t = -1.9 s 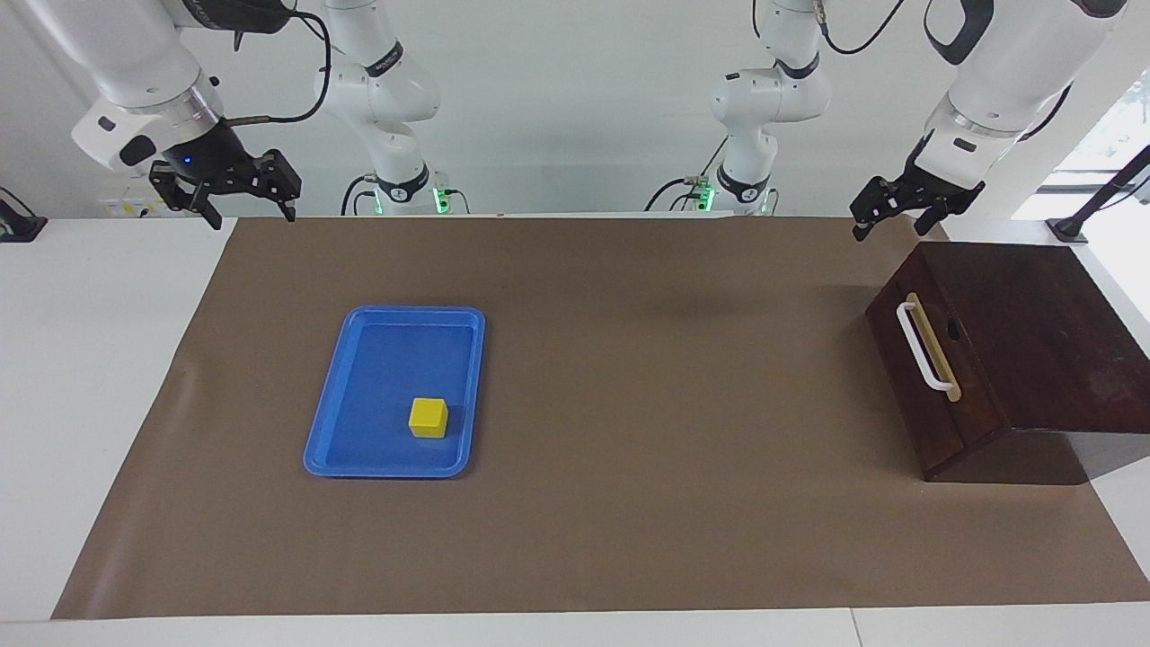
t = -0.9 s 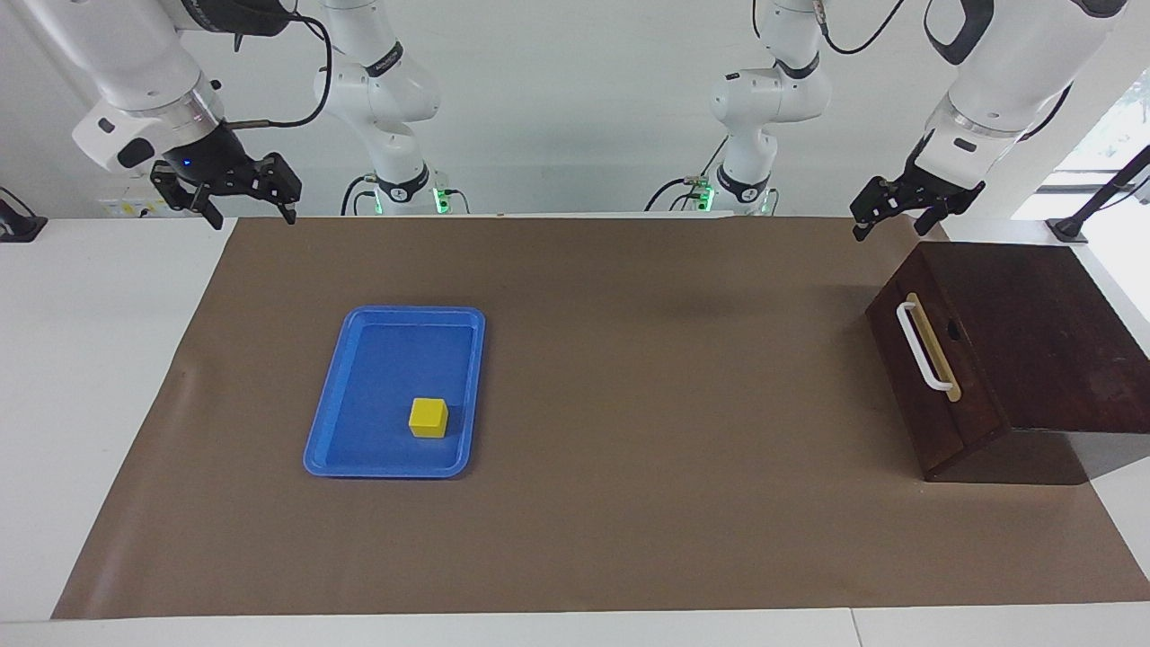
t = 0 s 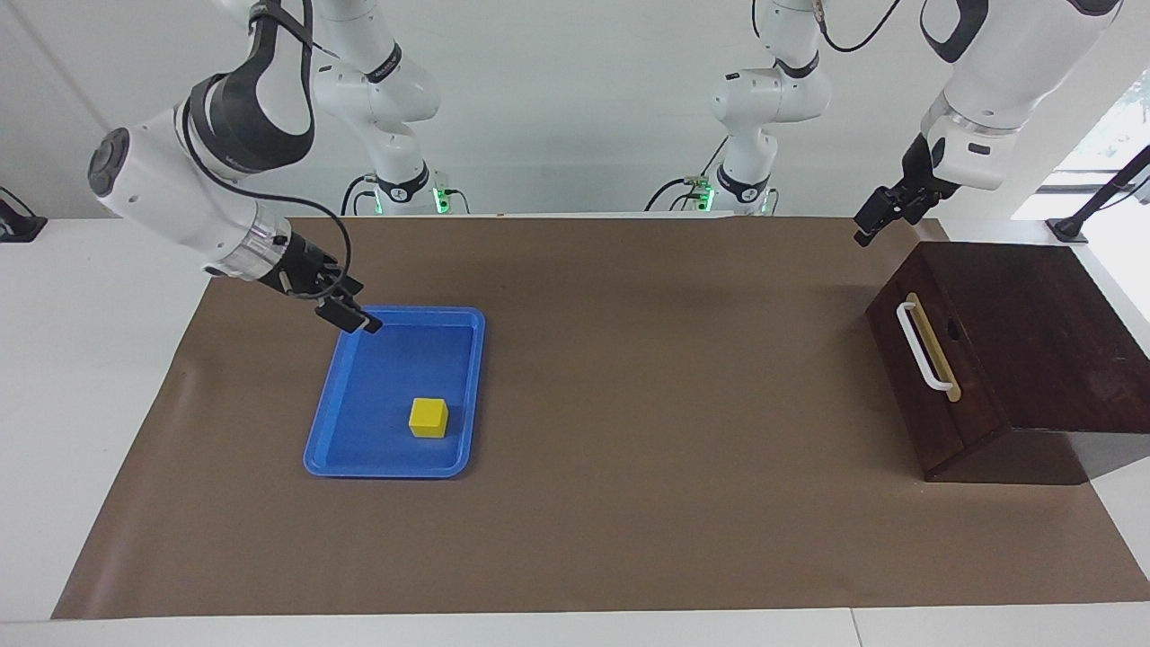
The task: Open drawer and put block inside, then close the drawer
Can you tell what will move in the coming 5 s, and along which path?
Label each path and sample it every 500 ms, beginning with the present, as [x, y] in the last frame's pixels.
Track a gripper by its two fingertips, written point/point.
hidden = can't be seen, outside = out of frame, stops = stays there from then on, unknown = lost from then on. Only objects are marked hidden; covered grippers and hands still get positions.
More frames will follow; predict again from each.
robot's left gripper: [863, 241]/[909, 220] [825, 260]/[870, 241] [814, 263]/[864, 250] [811, 300]/[870, 295] [848, 338]/[910, 331] [871, 350]/[932, 342] [875, 351]/[936, 344] [880, 353]/[940, 345] [874, 355]/[933, 348] [864, 356]/[922, 351] [855, 357]/[913, 353]
robot's right gripper: [359, 291]/[377, 326] [397, 331]/[398, 376] [412, 366]/[411, 413] [412, 385]/[411, 431] [416, 395]/[414, 442] [420, 395]/[419, 441] [428, 399]/[428, 436] stops

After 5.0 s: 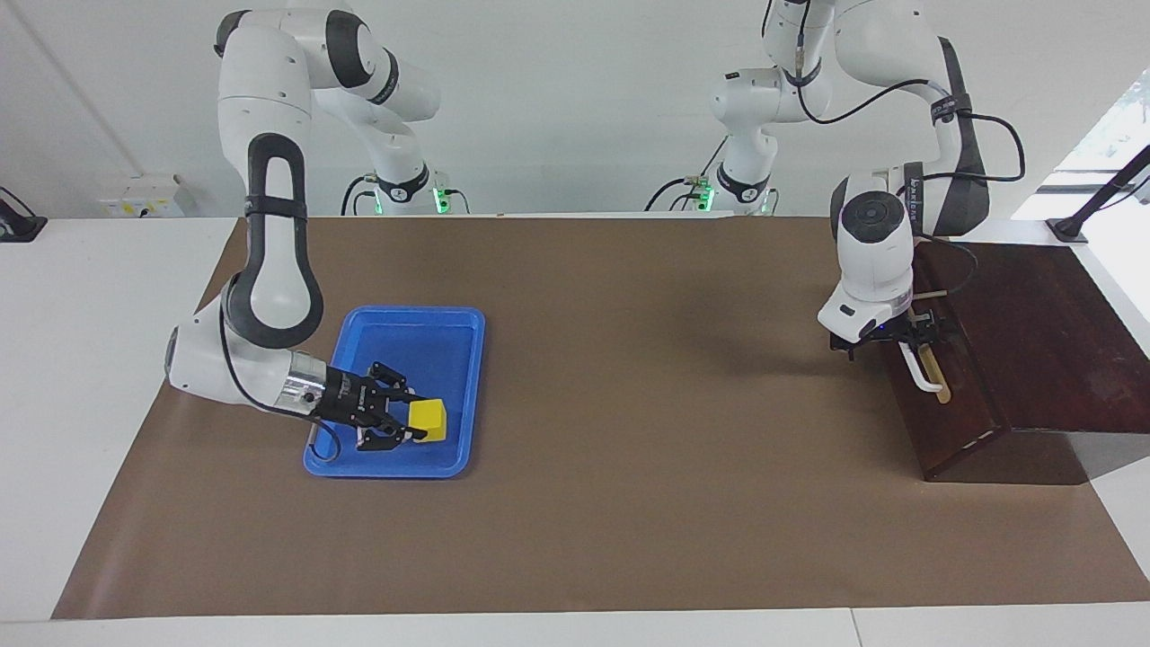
yellow block: [426, 421] [431, 392] [435, 365] [435, 361] [435, 360] [435, 359] [438, 354] [442, 351] [453, 345] [505, 330] [539, 323]
wooden drawer with white handle: [986, 349] [967, 350] [948, 350] [934, 351] [926, 352] stops
robot's left gripper: [855, 357]/[913, 353] [834, 356]/[891, 351] [813, 353]/[869, 348] [798, 349]/[853, 344] [787, 346]/[842, 340] [784, 346]/[838, 340] [783, 345]/[838, 339] [790, 341]/[848, 333] [757, 329]/[812, 315] [692, 308]/[722, 274] [670, 305]/[670, 262]
robot's right gripper: [427, 406]/[426, 434] [441, 367]/[441, 396] [434, 349]/[434, 378] [434, 346]/[435, 374] [434, 344]/[434, 373] [434, 344]/[434, 372] [437, 338]/[436, 369] [441, 334]/[441, 364] [451, 330]/[451, 360] [501, 314]/[504, 345] [530, 312]/[533, 342]

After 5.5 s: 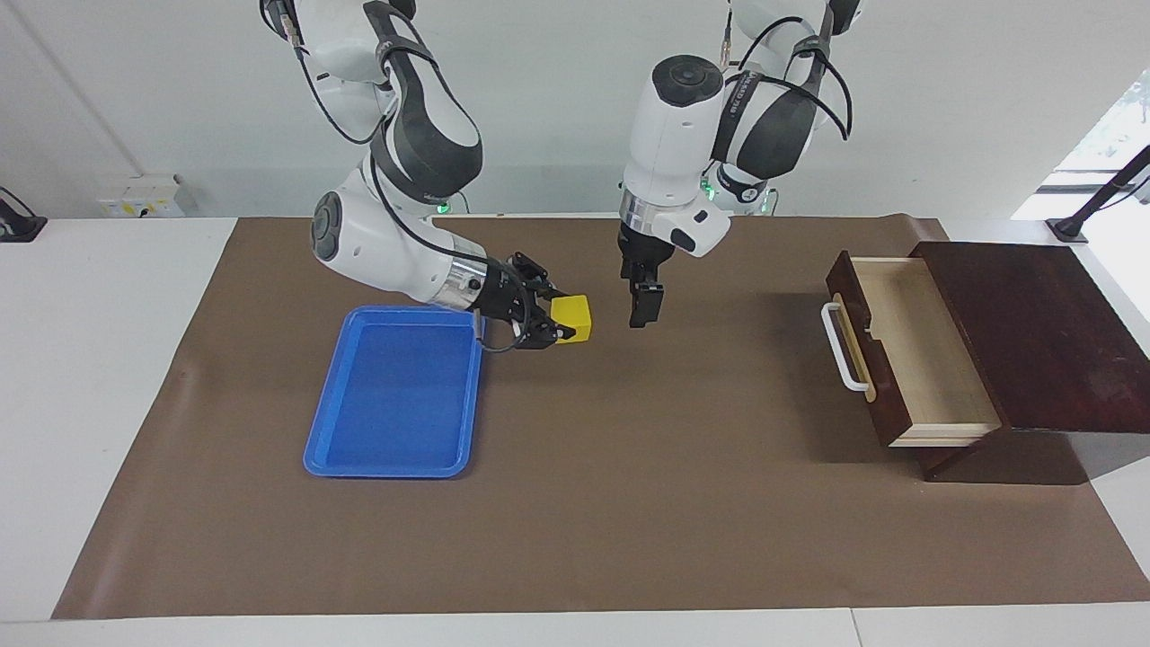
yellow block: [570, 318] [583, 315] [587, 313] [591, 311] [595, 309] [595, 309] [595, 309] [595, 306] [595, 306] [596, 304] [612, 302]
robot's left gripper: [637, 327]/[627, 281] [623, 332]/[613, 286] [621, 330]/[612, 285] [620, 341]/[610, 295] [622, 335]/[613, 288] [618, 328]/[608, 280] [612, 327]/[602, 280] [614, 325]/[607, 295] [614, 325]/[608, 297] [613, 323]/[606, 296] [622, 321]/[618, 292]
robot's right gripper: [567, 303]/[572, 332] [579, 299]/[584, 329] [583, 298]/[588, 328] [591, 293]/[597, 322] [591, 293]/[597, 322] [591, 293]/[597, 322] [592, 293]/[598, 322] [593, 290]/[599, 319] [593, 290]/[600, 319] [583, 283]/[590, 332] [548, 300]/[551, 353]

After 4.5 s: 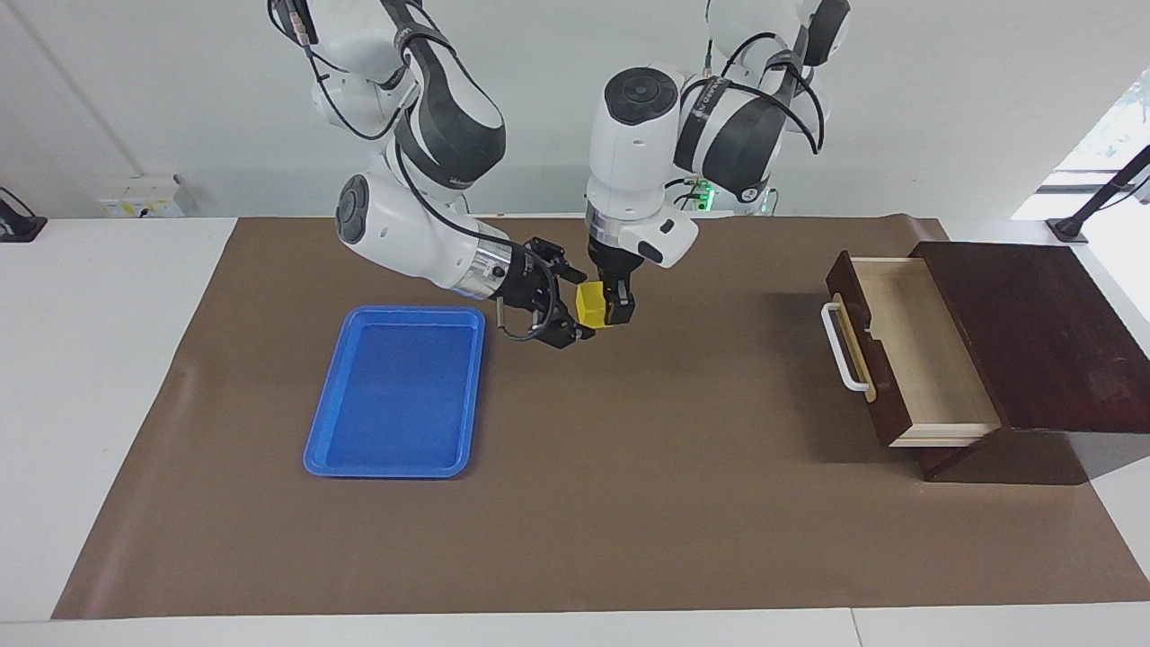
yellow block: [595, 304] [611, 302] [744, 297] [879, 306] [908, 318] [906, 326] [900, 333] [893, 336] stops
robot's left gripper: [613, 323]/[606, 296] [619, 321]/[615, 292] [740, 324]/[735, 293] [922, 323]/[910, 294] [929, 336]/[917, 309] [927, 344]/[915, 318] [917, 353]/[905, 327] [908, 355]/[898, 330] stops
robot's right gripper: [584, 284]/[590, 332] [557, 296]/[561, 349] [441, 313]/[460, 353] [347, 306]/[392, 321] [271, 274]/[336, 269] [245, 206]/[315, 202] [239, 224]/[306, 221] stops

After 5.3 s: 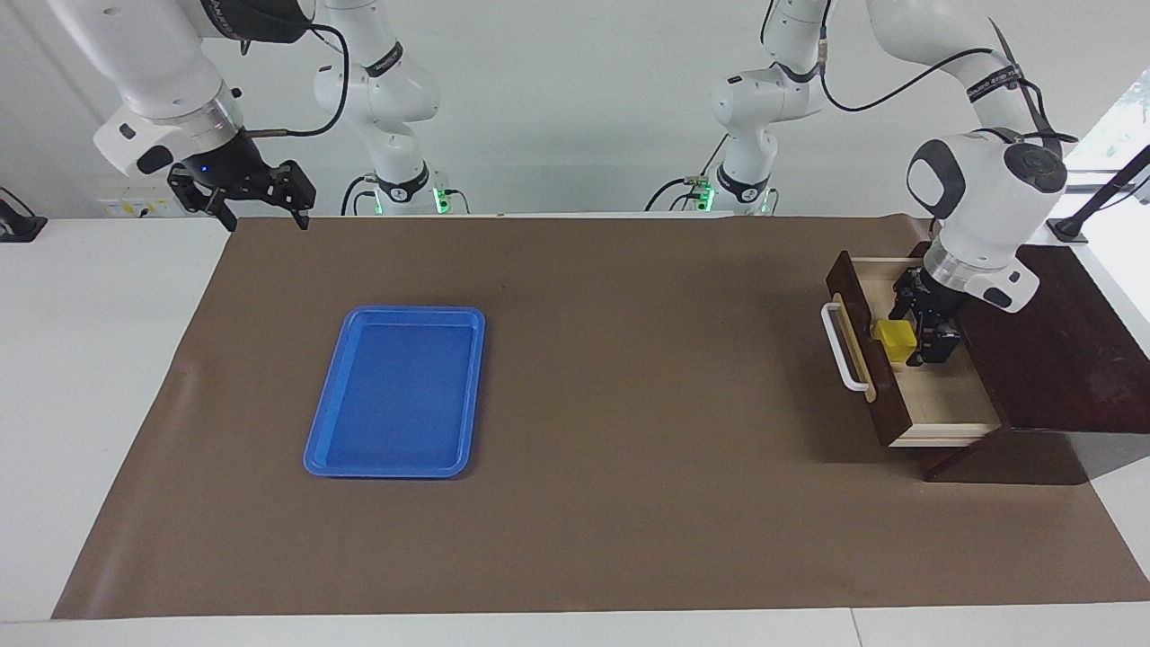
wooden drawer with white handle: [922, 352] [922, 352] [922, 352] [922, 352] [922, 352] [922, 352] [926, 352] [953, 350] [992, 349] stops
robot's left gripper: [914, 363]/[896, 321] [933, 343]/[912, 300] [955, 310]/[937, 266] [944, 288]/[952, 250] [889, 298]/[900, 260] [837, 338]/[838, 296] [858, 367]/[854, 325] [890, 367]/[883, 325] [946, 365]/[934, 324] stops

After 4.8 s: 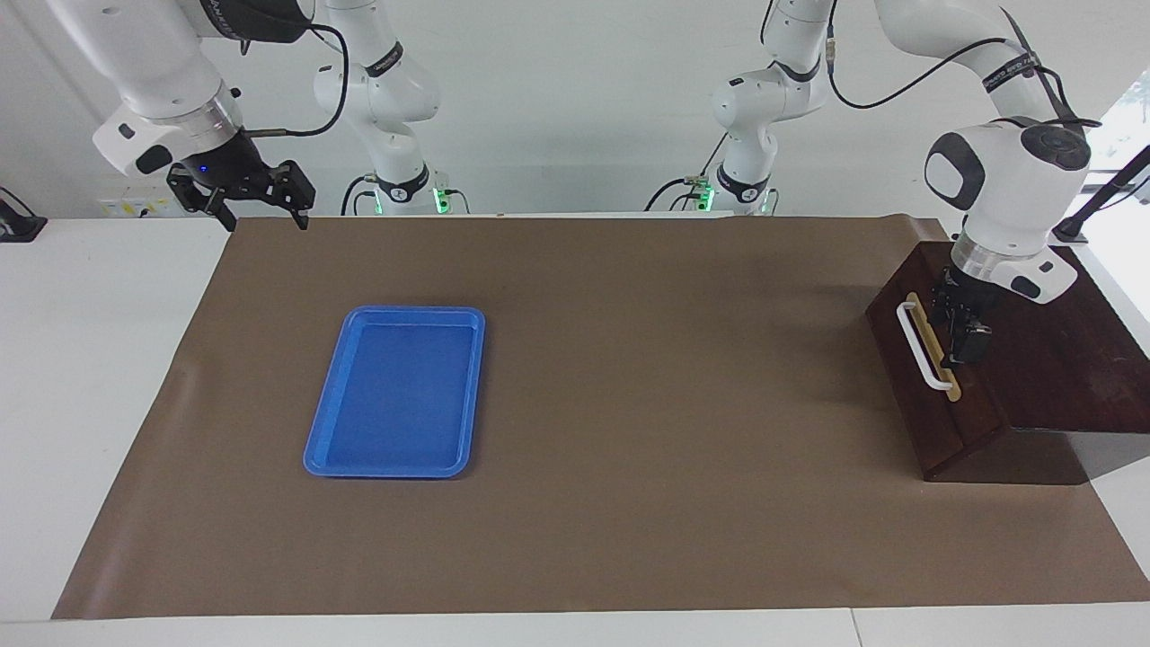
robot's left gripper: [950, 365]/[937, 324] [941, 344]/[932, 302] [910, 296]/[930, 260] [900, 275]/[940, 252] [897, 272]/[940, 253] [892, 272]/[937, 254] [883, 266]/[937, 256] [858, 261]/[914, 253] stops

